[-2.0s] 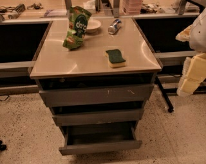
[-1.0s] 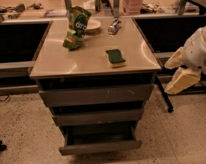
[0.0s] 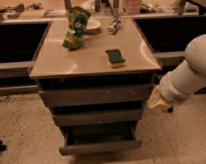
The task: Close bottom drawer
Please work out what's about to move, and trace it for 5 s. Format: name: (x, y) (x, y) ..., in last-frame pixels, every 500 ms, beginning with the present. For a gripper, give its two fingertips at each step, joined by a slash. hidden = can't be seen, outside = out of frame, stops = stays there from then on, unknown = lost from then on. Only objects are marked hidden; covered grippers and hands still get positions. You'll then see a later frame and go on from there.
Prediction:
robot gripper with yellow fingers: (149, 103)/(149, 107) (148, 107)/(149, 110) (147, 117)/(147, 120) (140, 126)/(140, 128) (139, 128)/(140, 131) (133, 135)/(134, 138) (128, 140)/(129, 142) (127, 144)/(128, 147) (126, 148)/(127, 150) (125, 151)/(126, 154) (123, 152)/(123, 154)

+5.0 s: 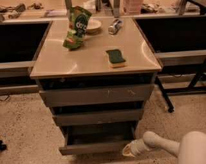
gray bottom drawer: (100, 140) (100, 140) (100, 140) (100, 140) (100, 139) (100, 138) (100, 135) (100, 129) (99, 127) stops
robot gripper with yellow fingers: (123, 152)/(123, 154) (123, 152)/(123, 154) (122, 151)/(123, 154) (122, 150)/(122, 152) (121, 148)/(121, 151) (120, 146)/(120, 149) (120, 143)/(120, 145) (118, 135)/(119, 137) (118, 133)/(118, 135) (119, 137)/(119, 140) (122, 142)/(121, 147)

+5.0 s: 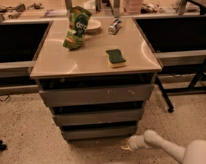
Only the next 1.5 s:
robot gripper with yellow fingers: (122, 142)/(121, 147) (122, 142)/(121, 147) (123, 141)/(123, 149) (125, 138)/(126, 151)

